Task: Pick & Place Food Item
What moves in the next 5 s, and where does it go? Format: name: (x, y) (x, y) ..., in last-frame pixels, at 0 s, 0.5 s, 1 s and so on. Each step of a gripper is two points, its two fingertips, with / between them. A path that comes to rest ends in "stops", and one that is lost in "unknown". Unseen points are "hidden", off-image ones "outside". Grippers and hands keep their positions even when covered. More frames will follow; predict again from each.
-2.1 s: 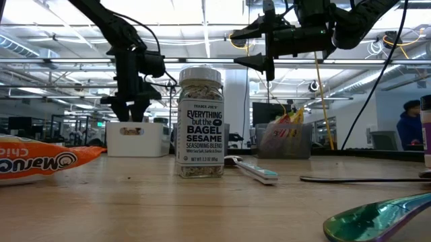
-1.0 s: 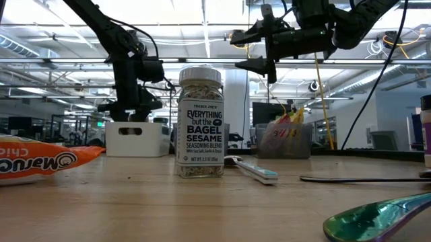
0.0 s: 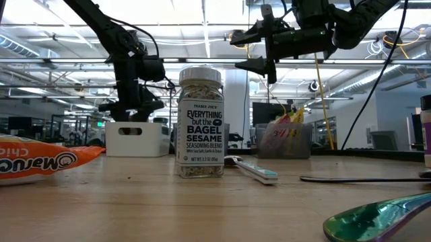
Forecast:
robot's left gripper: (130, 137)/(143, 137) (134, 132)/(147, 131) (144, 113)/(157, 108) (163, 28)/(170, 12) outside outside outside outside outside (166, 7)/outside (97, 59)/(98, 45)
robot's right gripper: (231, 44)/(235, 64) (231, 44)/(235, 64) (231, 44)/(235, 64) (231, 42)/(235, 63) (227, 36)/(232, 60) (225, 32)/(232, 56) (224, 28)/(230, 53) (224, 23)/(229, 49) (224, 23)/(229, 49) (224, 25)/(230, 51) (224, 30)/(230, 55)

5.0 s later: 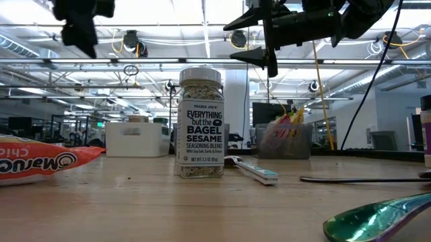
robot's left gripper: (97, 59)/(98, 45) (55, 89)/(61, 83) (46, 114)/(52, 115) (36, 131)/(39, 135) (48, 140)/(51, 145) (55, 139)/(57, 145) (48, 150)/(47, 159) (47, 155)/(47, 156) (95, 135)/(95, 135) (91, 116)/(92, 117) (82, 115)/(84, 122)
robot's right gripper: (224, 30)/(230, 55) (225, 36)/(232, 58) (227, 44)/(233, 66) (227, 46)/(234, 67) (227, 46)/(234, 68) (227, 47)/(234, 68) (227, 47)/(234, 69) (227, 49)/(234, 71) stops

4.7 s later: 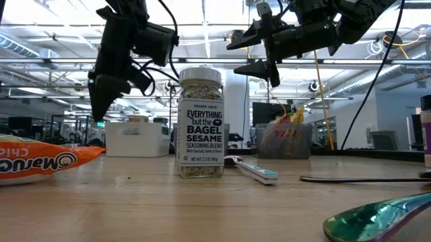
robot's left gripper: (90, 116)/(91, 119) (82, 111)/(83, 120) (87, 125)/(89, 135) (70, 145)/(66, 159) (76, 148)/(74, 160) (68, 151)/(66, 162) (73, 156)/(73, 157) (78, 154)/(78, 154) (76, 125)/(76, 127) (56, 128)/(58, 139) (49, 140)/(50, 150)
robot's right gripper: (227, 49)/(234, 71) (228, 52)/(235, 74) (229, 54)/(236, 76) (229, 55)/(236, 78) (229, 56)/(237, 79) stops

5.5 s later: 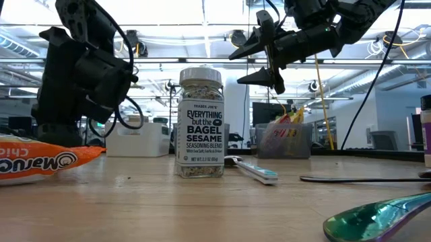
brown snack packet: hidden hidden (93, 136) (122, 115) (165, 81) (189, 49) (213, 18) (227, 13) (231, 12) stops
robot's left gripper: (42, 146)/(42, 154) (43, 150)/(43, 150) (82, 137)/(82, 138) (135, 109)/(135, 109) (178, 70)/(179, 70) (198, 33)/(198, 33) (211, 8)/(211, 8) (222, 8)/(222, 8) (224, 5)/(224, 5) stops
robot's right gripper: (230, 59)/(238, 81) (230, 59)/(238, 81) (230, 59)/(238, 81) (230, 60)/(237, 80) (227, 27)/(228, 51) (220, 12)/(229, 27) (230, 5)/(245, 6) (231, 2)/(246, 3) (237, 5)/(245, 6) (240, 5)/(241, 5) (241, 5)/(241, 5)

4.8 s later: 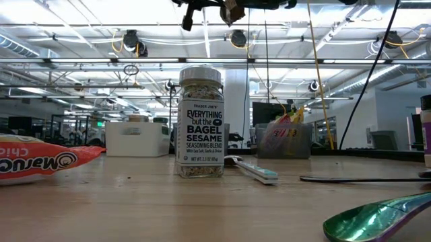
brown snack packet: (232, 11) (232, 12) (232, 14) (231, 22) (231, 29) (223, 33) (204, 31) (202, 25) (203, 25) (196, 32) (183, 41)
robot's left gripper: (225, 3)/(225, 3) (226, 3)/outside (224, 11)/outside (223, 12)/outside outside outside (193, 2)/outside (201, 13)/outside (204, 10)/outside (200, 16)/(202, 5) (201, 10)/(201, 10)
robot's right gripper: (241, 5)/(241, 5) (241, 5)/(241, 5) (241, 2)/(241, 2) outside (245, 2)/(245, 2) (217, 3)/(217, 3) (204, 1)/(204, 1) outside outside outside outside

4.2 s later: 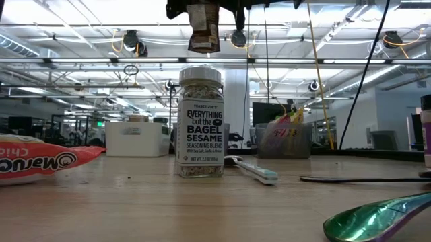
brown snack packet: (203, 26) (191, 36) (178, 45) (165, 54) (151, 71) (138, 88) (124, 105) (124, 111) (124, 117) (124, 123) (124, 127)
robot's left gripper: (200, 14)/outside (201, 13)/(201, 9) (199, 13)/(199, 13) (168, 40)/(168, 40) (154, 53)/(154, 53) (137, 82)/(137, 82) (127, 93)/(127, 93) (126, 101)/(126, 101) (131, 110)/(131, 110) (125, 110)/(125, 110) (121, 114)/(121, 114)
robot's right gripper: outside outside outside outside/(208, 6) (216, 1)/(218, 17) (221, 19)/(223, 35) (223, 23)/(225, 39) (223, 23)/(225, 39) (223, 23)/(225, 39) (223, 23)/(225, 40) (221, 19)/(223, 36)

